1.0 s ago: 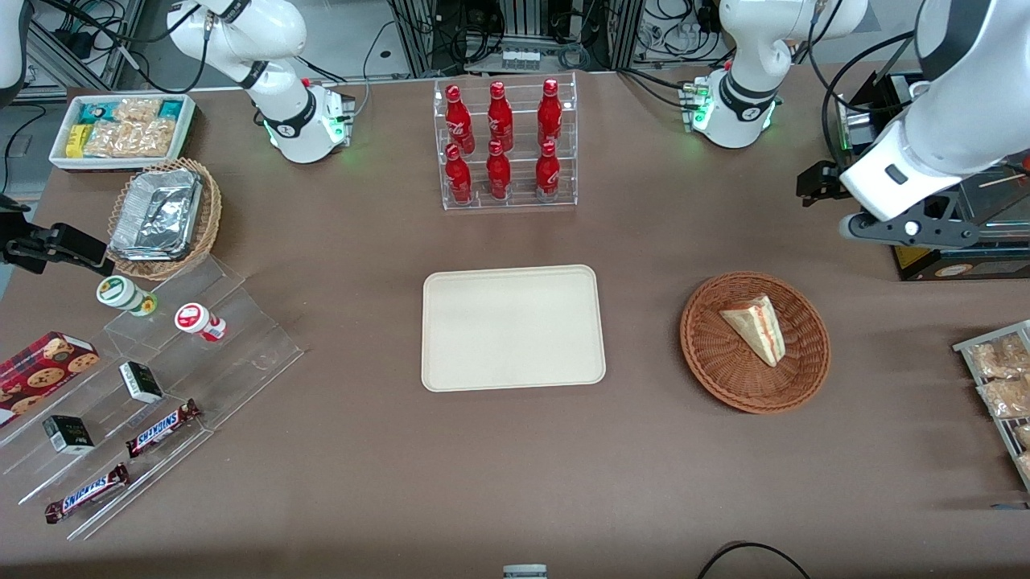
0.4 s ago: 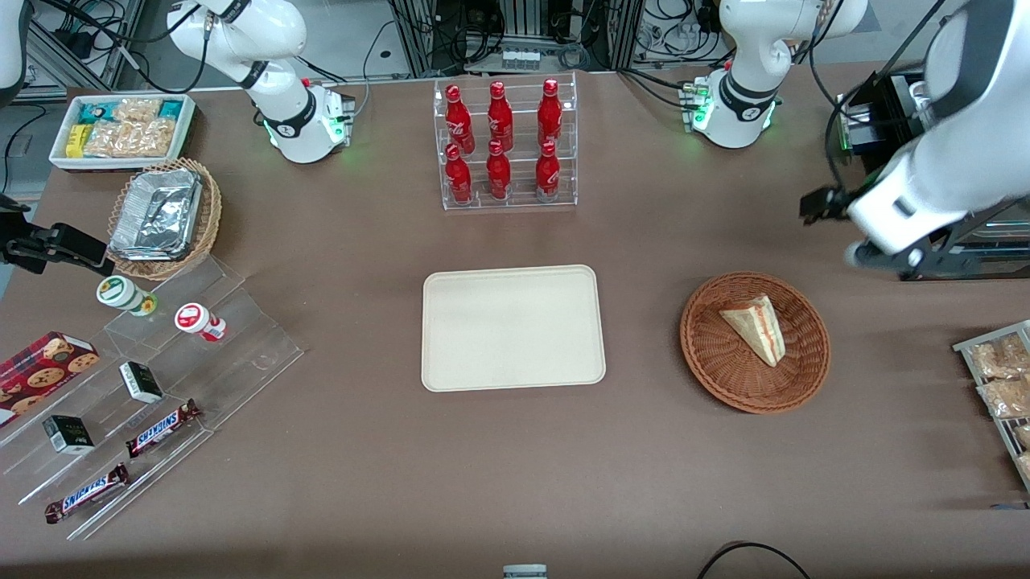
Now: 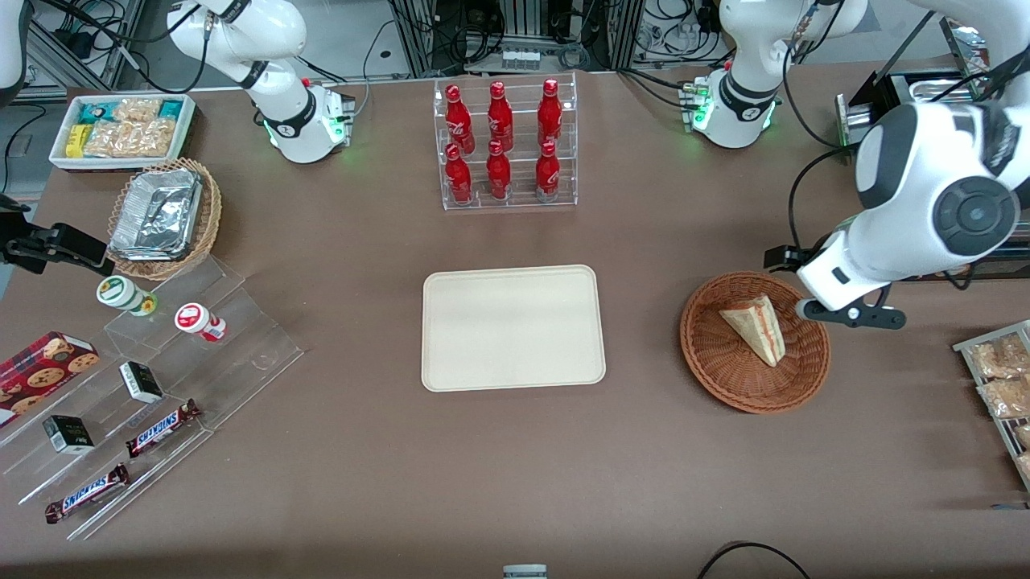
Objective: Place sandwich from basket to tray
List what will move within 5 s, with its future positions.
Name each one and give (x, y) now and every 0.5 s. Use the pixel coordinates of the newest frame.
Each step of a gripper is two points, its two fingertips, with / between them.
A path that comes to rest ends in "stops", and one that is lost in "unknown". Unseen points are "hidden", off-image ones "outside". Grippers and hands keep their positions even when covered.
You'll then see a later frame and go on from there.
triangular sandwich: (756, 328) (756, 328) (756, 328) (756, 328) (756, 328) (745, 329) (697, 334) (649, 339) (587, 336) (522, 332) (517, 331)
gripper: (774, 267)/(830, 273) (763, 291)/(815, 290) (757, 314)/(797, 292) (759, 316)/(794, 292) (745, 327)/(776, 302) (747, 320)/(759, 309) (743, 309)/(750, 305) (652, 314)/(660, 312) (556, 314)/(564, 313) (514, 313)/(521, 311) (501, 320)/(527, 314)

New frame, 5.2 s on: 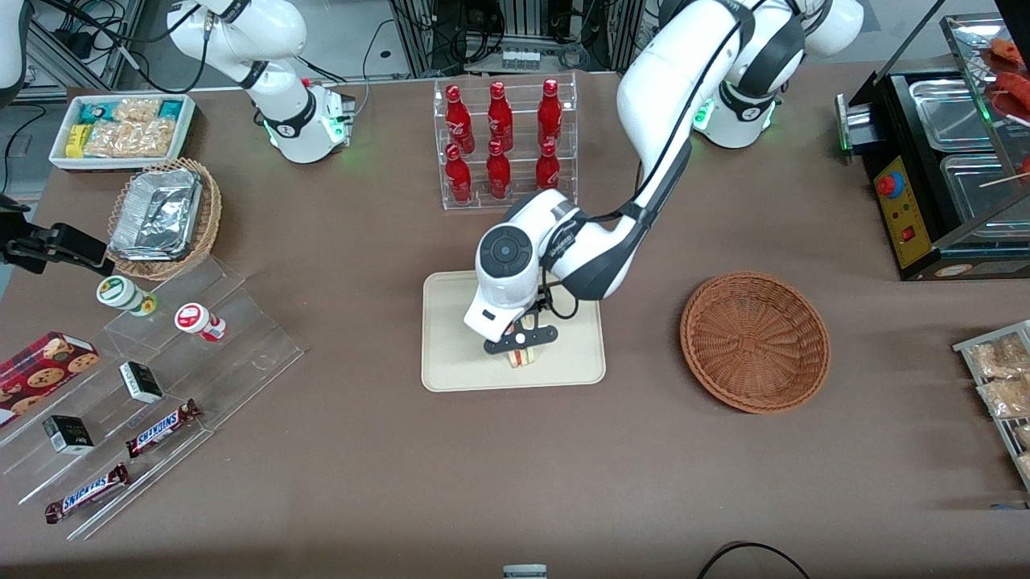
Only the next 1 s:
gripper: (495, 321)/(533, 312) (543, 319)/(592, 312) (640, 323)/(694, 325)

